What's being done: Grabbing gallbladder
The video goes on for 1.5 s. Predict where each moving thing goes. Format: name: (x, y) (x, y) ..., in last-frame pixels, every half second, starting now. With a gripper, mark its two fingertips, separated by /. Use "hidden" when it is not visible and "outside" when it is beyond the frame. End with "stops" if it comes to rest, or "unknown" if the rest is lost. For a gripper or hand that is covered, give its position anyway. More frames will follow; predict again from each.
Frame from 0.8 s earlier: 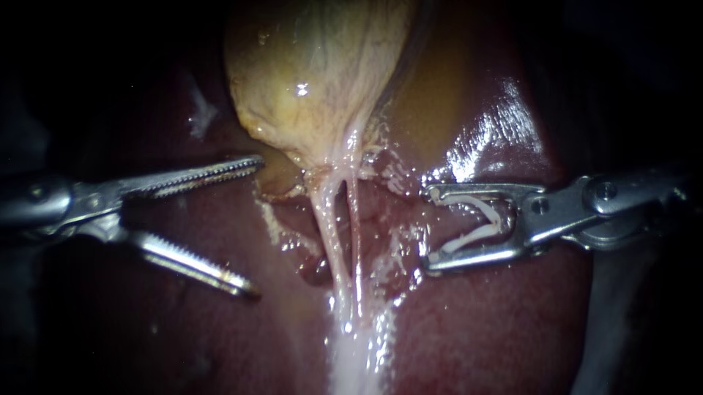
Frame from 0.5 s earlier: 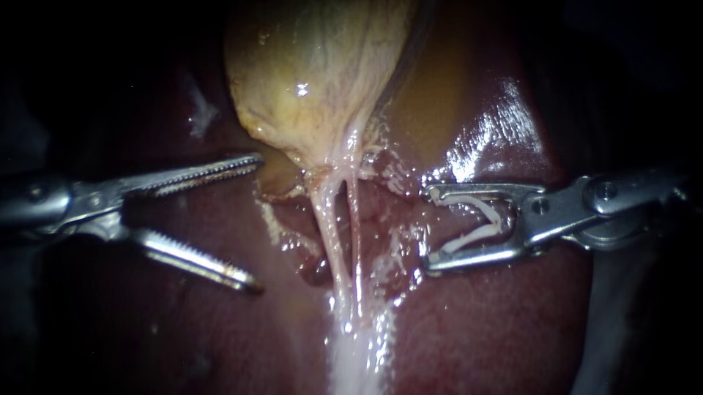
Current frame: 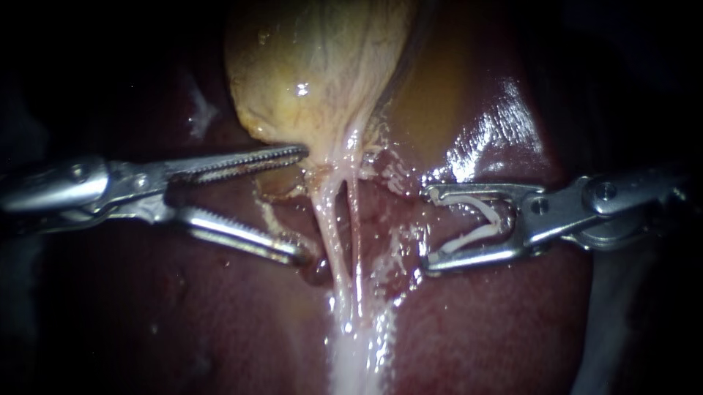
left gripper: (306, 151)/(309, 260) (330, 171)/(333, 212) (330, 176)/(333, 190) (315, 156)/(318, 172)

